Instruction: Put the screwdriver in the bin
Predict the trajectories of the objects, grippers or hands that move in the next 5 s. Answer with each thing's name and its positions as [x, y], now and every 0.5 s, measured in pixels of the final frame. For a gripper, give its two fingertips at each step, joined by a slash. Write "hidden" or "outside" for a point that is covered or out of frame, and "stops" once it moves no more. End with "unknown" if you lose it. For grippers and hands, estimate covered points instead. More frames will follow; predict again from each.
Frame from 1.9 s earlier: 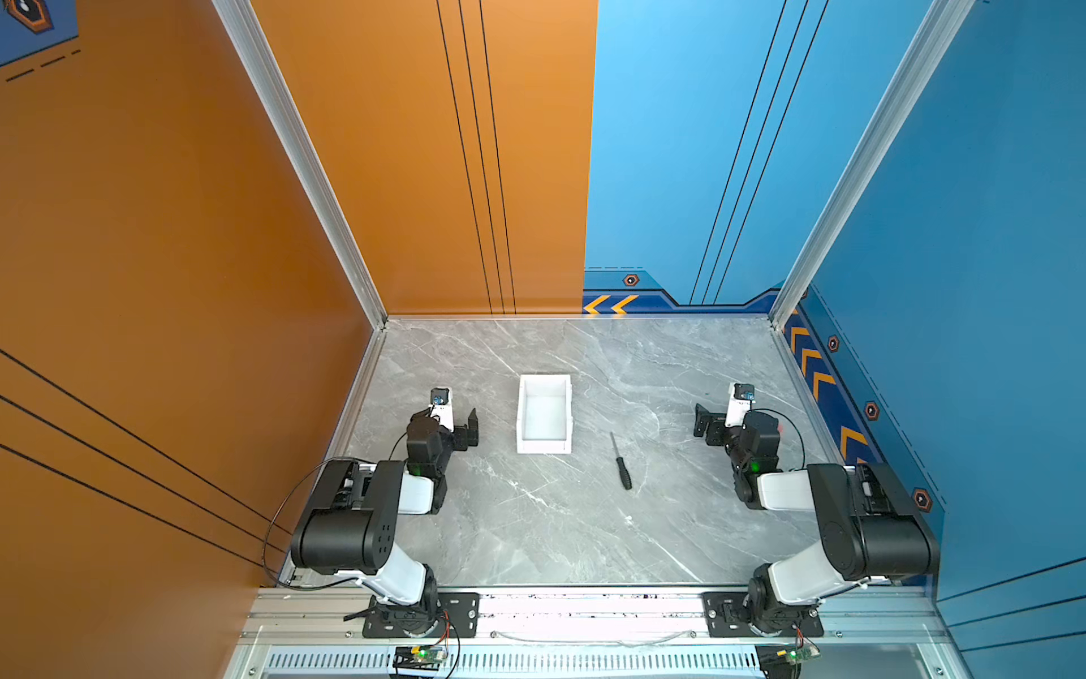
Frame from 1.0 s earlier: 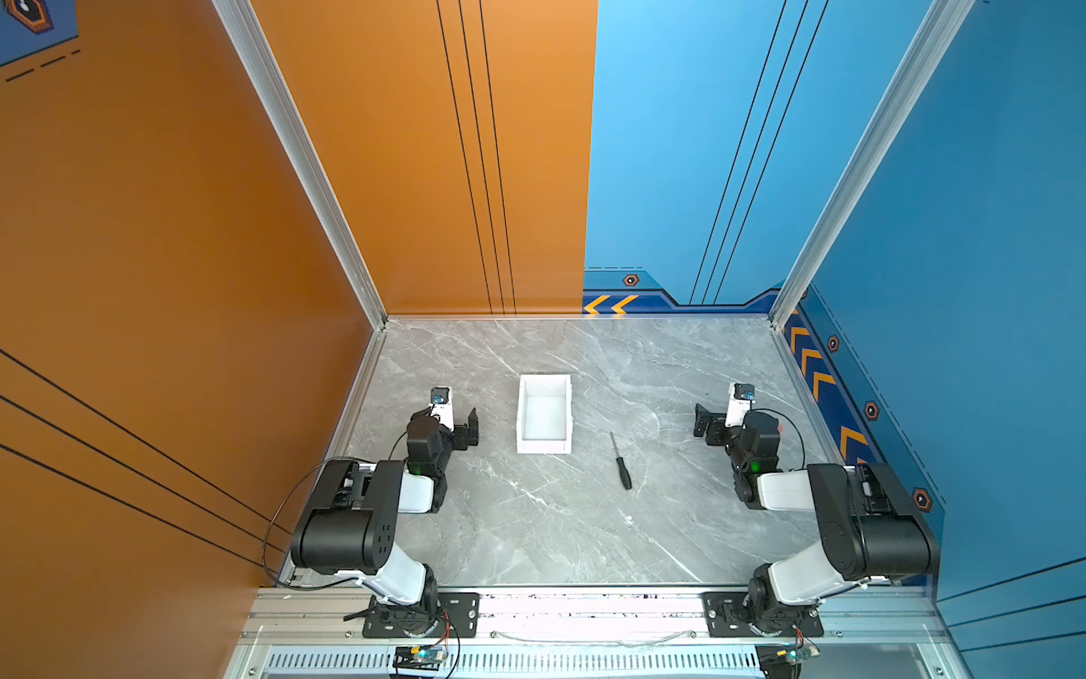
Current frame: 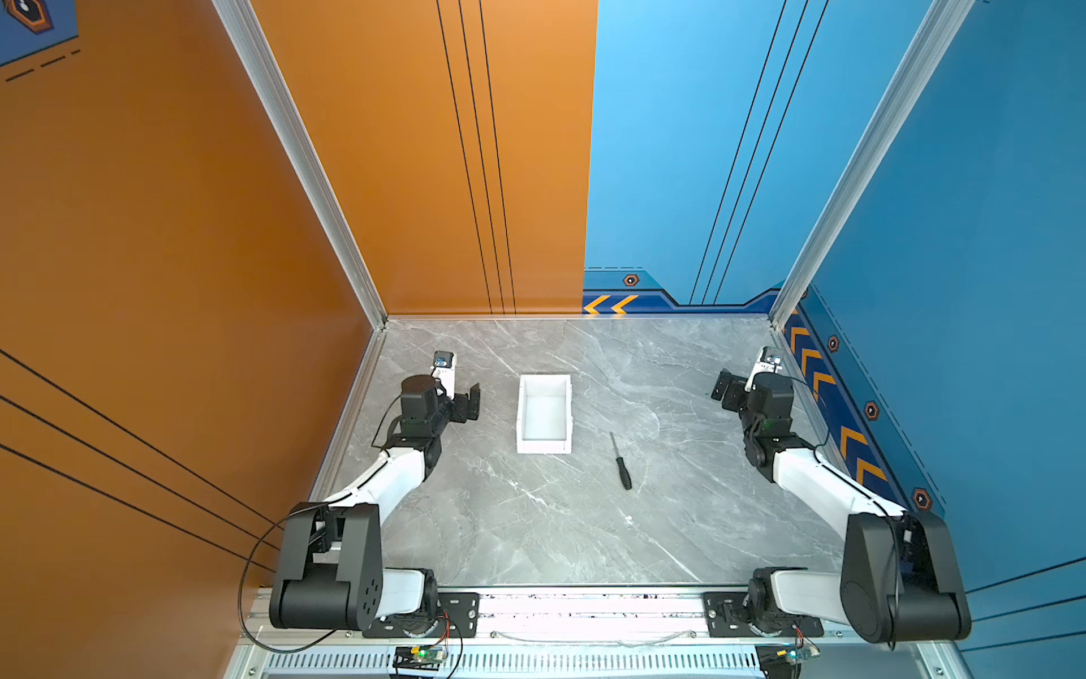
black-handled screwdriver: [621, 463] [621, 463] [621, 463] [621, 463] [621, 463] [621, 463] [621, 463] hidden hidden hidden [545, 411]
left gripper: [477, 385]/[434, 385] [495, 382]/[451, 375] [504, 397]/[462, 387] [497, 404]/[455, 392] stops
right gripper: [721, 372]/[760, 382] [674, 406]/[716, 411] [653, 446]/[689, 450] [613, 467]/[641, 467] [610, 470]/[639, 468] [613, 472]/[635, 469] [612, 460]/[624, 459] [599, 432]/[611, 430] [571, 412]/[583, 410] [538, 415]/[550, 413] [539, 419]/[551, 415]

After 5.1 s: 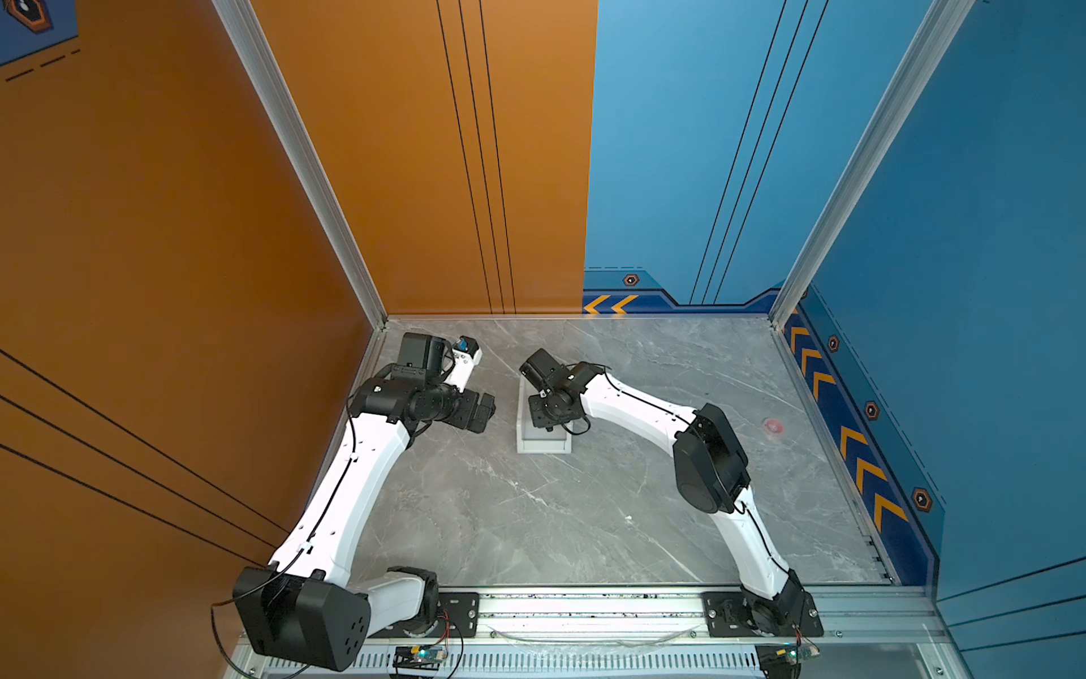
left gripper: [492, 407]/[450, 397] [492, 407]/[450, 397] [492, 407]/[450, 397] [492, 407]/[450, 397] [492, 407]/[450, 397] [492, 404]/[450, 394] [488, 394]/[444, 388] [473, 403]/[429, 402] stops
right gripper: [540, 419]/[551, 416] [540, 419]/[551, 416] [537, 424]/[549, 421] [537, 425]/[552, 421] [535, 417]/[559, 410] [542, 382]/[570, 377] [638, 374]/[676, 377] [709, 387]/[749, 398] [732, 404]/[771, 417] [725, 405]/[764, 416] [705, 400]/[746, 405]

